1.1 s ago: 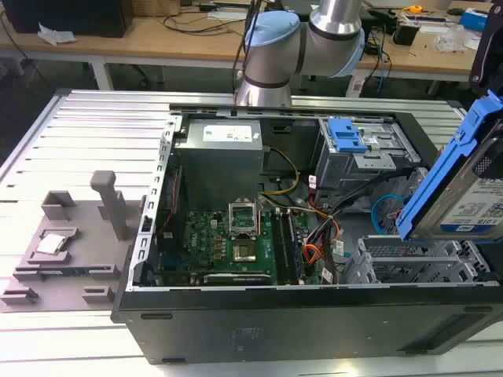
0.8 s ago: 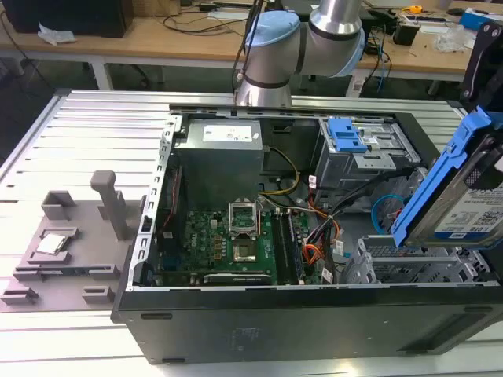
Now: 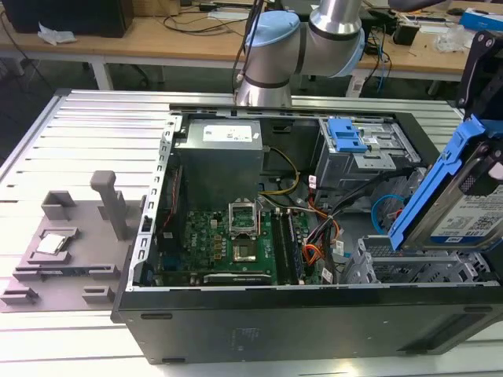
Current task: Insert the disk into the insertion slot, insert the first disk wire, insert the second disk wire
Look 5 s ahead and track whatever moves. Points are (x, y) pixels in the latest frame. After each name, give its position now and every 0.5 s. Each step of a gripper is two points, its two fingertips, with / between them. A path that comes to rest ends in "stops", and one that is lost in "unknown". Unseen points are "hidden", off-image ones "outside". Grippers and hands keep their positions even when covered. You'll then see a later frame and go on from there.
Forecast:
hard disk in blue caddy: (469, 191) (466, 194) (463, 198) (460, 201) (457, 204) (454, 205) (450, 203) (442, 202) (439, 204) (435, 209) (433, 213)
gripper: (453, 165)/(469, 187) (449, 170)/(464, 192) (447, 173)/(462, 195) (446, 175)/(460, 197) (443, 178)/(458, 200) (440, 182)/(454, 204) (433, 179)/(446, 200) (424, 177)/(436, 198) (420, 179)/(431, 200) (416, 185)/(427, 206) (412, 190)/(423, 211)

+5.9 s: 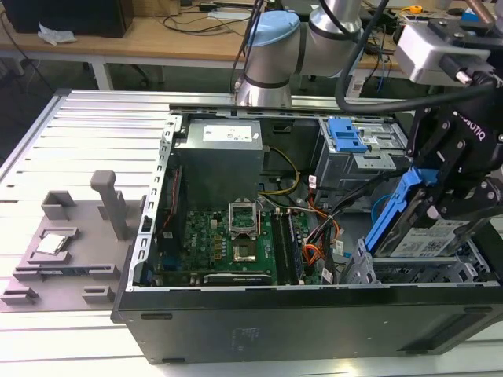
hard disk in blue caddy: (428, 221) (426, 225) (425, 227) (423, 229) (422, 232) (408, 255) (406, 260) stops
gripper: (406, 200)/(416, 221) (403, 204)/(413, 224) (401, 207)/(411, 227) (400, 210)/(409, 230) (398, 213)/(407, 233) (398, 213)/(407, 233) (397, 210)/(408, 236) (398, 215)/(406, 232) (401, 223)/(401, 224) (401, 223)/(401, 224) (408, 223)/(408, 224)

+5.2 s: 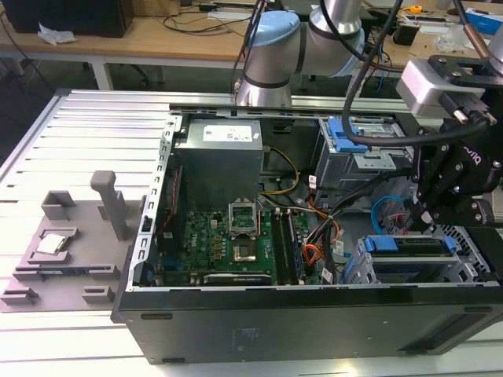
gripper: (411, 224)/(411, 224) (411, 229)/(411, 229) (410, 233)/(410, 234) (410, 233)/(410, 234) (410, 233)/(410, 234) (408, 230)/(412, 237) (406, 224)/(415, 243) (410, 216)/(419, 235) (414, 206)/(423, 223) (411, 209)/(420, 226) (411, 210)/(419, 228)

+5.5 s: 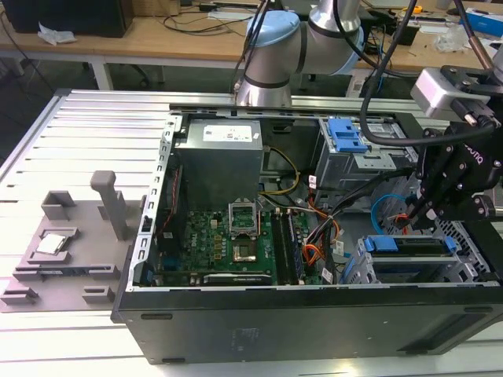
gripper: (413, 216)/(416, 222) (414, 217)/(416, 221) (419, 217)/(421, 221) (421, 220)/(423, 224) (423, 223)/(425, 228) (423, 225)/(425, 229) (421, 227)/(424, 231) (420, 228)/(422, 233) stops

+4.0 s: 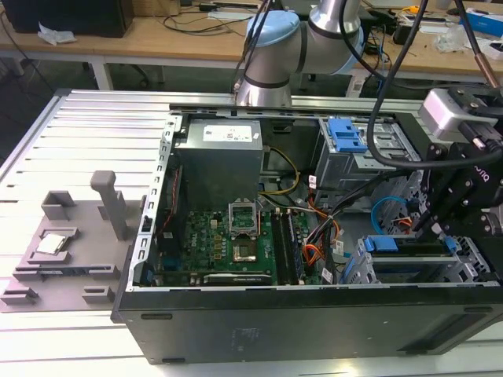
gripper: (419, 230)/(421, 234) (419, 229)/(421, 234) (418, 230)/(420, 235) (418, 231)/(420, 235) (419, 232)/(421, 236) (419, 233)/(421, 237) (419, 234)/(421, 238) (418, 231)/(423, 241) (421, 227)/(426, 237) (428, 219)/(433, 228) (431, 215)/(436, 224)

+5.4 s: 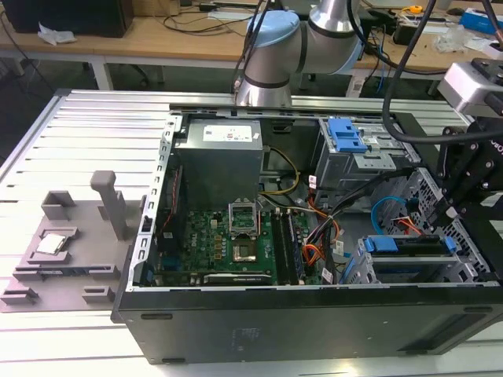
gripper: (432, 217)/(435, 222) (434, 219)/(434, 219) (434, 218)/(435, 219) (438, 214)/(438, 214) (438, 213)/(438, 214) (438, 213)/(438, 214) (435, 208)/(441, 219) (434, 204)/(444, 223) (430, 199)/(440, 217) (434, 192)/(444, 210) (435, 191)/(446, 209)

